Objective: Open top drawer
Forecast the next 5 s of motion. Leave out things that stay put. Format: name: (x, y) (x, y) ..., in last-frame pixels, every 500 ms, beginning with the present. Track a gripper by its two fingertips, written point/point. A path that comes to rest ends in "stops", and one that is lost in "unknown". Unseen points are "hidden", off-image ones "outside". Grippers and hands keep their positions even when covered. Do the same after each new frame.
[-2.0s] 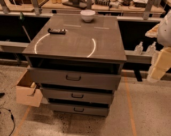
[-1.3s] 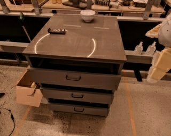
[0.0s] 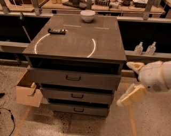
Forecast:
white robot gripper with yellow fingers: (127, 64)/(118, 104) (121, 67)/(110, 104) (118, 67)/(108, 104) (114, 68)/(106, 104) (110, 69)/(103, 105) (104, 69)/(98, 103) (102, 67)/(96, 99) (103, 65)/(97, 94) (103, 65)/(98, 93) (104, 67)/(100, 95) (103, 69)/(99, 95)

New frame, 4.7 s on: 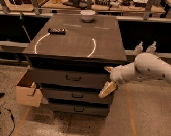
grey drawer with black handle: (76, 66) (76, 67) (76, 67) (76, 67) (76, 67) (76, 68) (76, 68) (76, 68) (75, 69) (74, 73) (74, 75)
white robot gripper with yellow fingers: (104, 68)/(100, 96) (103, 70)/(99, 95) (101, 72)/(97, 94) (99, 72)/(96, 93) (99, 69)/(96, 93) (99, 66)/(96, 93) (99, 67)/(96, 94) (98, 71)/(96, 93) (97, 75)/(95, 87) (96, 82)/(96, 86) (96, 84)/(97, 87)

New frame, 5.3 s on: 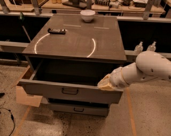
white robot gripper with yellow fingers: (98, 84)/(98, 86) (98, 84)/(98, 86) (97, 81)/(97, 84) (95, 79)/(95, 81) (94, 78)/(94, 80) (93, 78)/(93, 80) (92, 79)/(92, 81) (92, 82)/(92, 84) (92, 84)/(93, 87) (93, 86)/(94, 88) (94, 88)/(94, 91)

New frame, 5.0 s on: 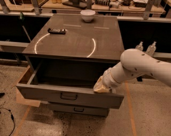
grey drawer with black handle: (73, 78) (73, 79) (73, 80) (73, 80) (73, 80) (73, 82) (72, 84) (72, 87) (71, 90) (71, 92) (71, 92)
white robot gripper with yellow fingers: (94, 88)/(94, 91) (93, 88)/(94, 91) (91, 86)/(91, 88) (91, 87)/(92, 90) (93, 90)/(94, 92) (96, 94)/(96, 96) (98, 97)/(99, 100) (99, 101)/(100, 104) (99, 106)/(100, 108) (97, 104)/(98, 107) (96, 92)/(96, 94)

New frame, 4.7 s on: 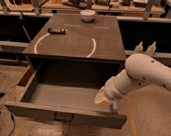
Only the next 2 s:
white robot gripper with yellow fingers: (95, 100)/(95, 103) (96, 88)/(97, 90) (103, 76)/(103, 79) (113, 65)/(113, 67) (124, 51)/(125, 54)

